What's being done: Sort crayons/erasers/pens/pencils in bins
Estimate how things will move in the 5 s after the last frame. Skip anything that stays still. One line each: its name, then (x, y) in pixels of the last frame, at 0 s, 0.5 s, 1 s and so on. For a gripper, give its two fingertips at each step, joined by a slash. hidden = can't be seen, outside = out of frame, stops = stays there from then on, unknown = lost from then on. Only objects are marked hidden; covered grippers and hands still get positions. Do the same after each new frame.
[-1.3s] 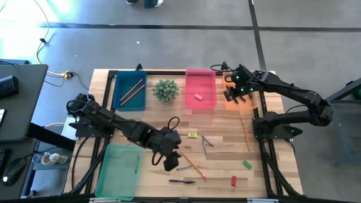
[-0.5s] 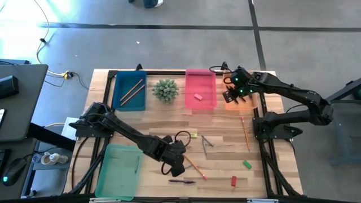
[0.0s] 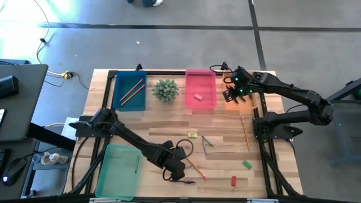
robot's left gripper: (178, 157)/(180, 164) (179, 161)/(181, 168) (179, 162)/(181, 168) (180, 164)/(180, 164) (179, 166)/(179, 166) (176, 168)/(176, 168) (174, 161)/(174, 161) (162, 157)/(162, 157) (135, 159)/(135, 159) (119, 167)/(119, 167) (119, 166)/(119, 166)
robot's right gripper: (229, 94)/(232, 92) (228, 93)/(232, 92) (228, 93)/(232, 92) (228, 93)/(232, 92) (228, 93)/(232, 92) (228, 94)/(232, 92) (224, 101)/(228, 99) (220, 112)/(224, 110) (213, 118)/(217, 116) (210, 124)/(214, 122) (210, 130)/(214, 127)

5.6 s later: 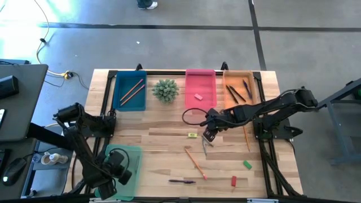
robot's left gripper: (118, 165)/(121, 167) (121, 163)/(126, 166) (127, 134)/(132, 137) (124, 111)/(130, 113) (121, 102)/(127, 104) (124, 101)/(129, 104) stops
robot's right gripper: (206, 130)/(209, 126) (203, 130)/(205, 126) (198, 126)/(199, 122) (195, 120)/(195, 115) (194, 128)/(195, 122) (194, 138)/(194, 131) (192, 137)/(192, 130) (191, 137)/(191, 130) (192, 139)/(192, 132) (193, 137)/(193, 134) (193, 136)/(193, 134)

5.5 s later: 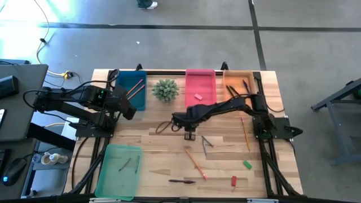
robot's right gripper: (188, 127)/(189, 125) (188, 113)/(189, 111) (190, 96)/(190, 94) (198, 96)/(198, 94) (198, 99)/(198, 97) (200, 98)/(202, 94) (201, 94)/(204, 90) (209, 96)/(212, 92) (216, 111)/(220, 108) (219, 127)/(223, 123) (225, 139)/(231, 138)

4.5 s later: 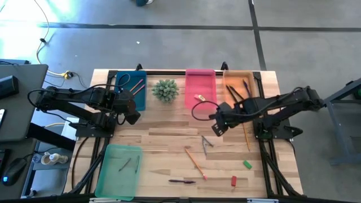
robot's right gripper: (219, 127)/(223, 123) (225, 139)/(231, 138) (227, 158)/(233, 158) (229, 172)/(235, 171) (233, 182)/(239, 181) (232, 181)/(238, 180) (232, 180)/(238, 179) (233, 180)/(236, 179) (228, 179)/(231, 178) (213, 171)/(216, 170) (204, 152)/(207, 151)

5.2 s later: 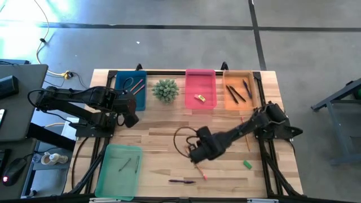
robot's left gripper: (130, 107)/(134, 112) (131, 107)/(134, 112) (132, 107)/(135, 112) (132, 107)/(136, 112) (132, 107)/(136, 112) (133, 107)/(137, 112) (134, 108)/(138, 112) (134, 106)/(138, 110) (136, 106)/(140, 110) (150, 107)/(152, 112) (160, 113)/(161, 119)
robot's right gripper: (202, 141)/(204, 140) (198, 118)/(200, 117) (200, 95)/(202, 94) (202, 94)/(204, 92) (202, 99)/(204, 98) (202, 97)/(204, 95) (202, 98)/(203, 96) (202, 99)/(205, 95) (201, 92)/(204, 87) (204, 98)/(207, 94) (203, 107)/(207, 103)

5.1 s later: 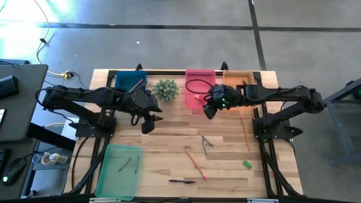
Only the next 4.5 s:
robot's left gripper: (162, 112)/(162, 119) (169, 121)/(170, 127) (171, 141)/(172, 148) (172, 157)/(173, 163) (173, 167)/(174, 174) (174, 173)/(174, 180) (174, 175)/(174, 181) (174, 177)/(174, 183) (173, 179)/(172, 181) (172, 180)/(171, 181)
robot's right gripper: (203, 107)/(207, 103) (206, 106)/(210, 102) (208, 107)/(213, 103) (209, 104)/(213, 100) (209, 104)/(213, 100) (209, 104)/(213, 100) (209, 104)/(213, 100) (209, 104)/(213, 100) (210, 104)/(215, 100) (212, 107)/(216, 103)

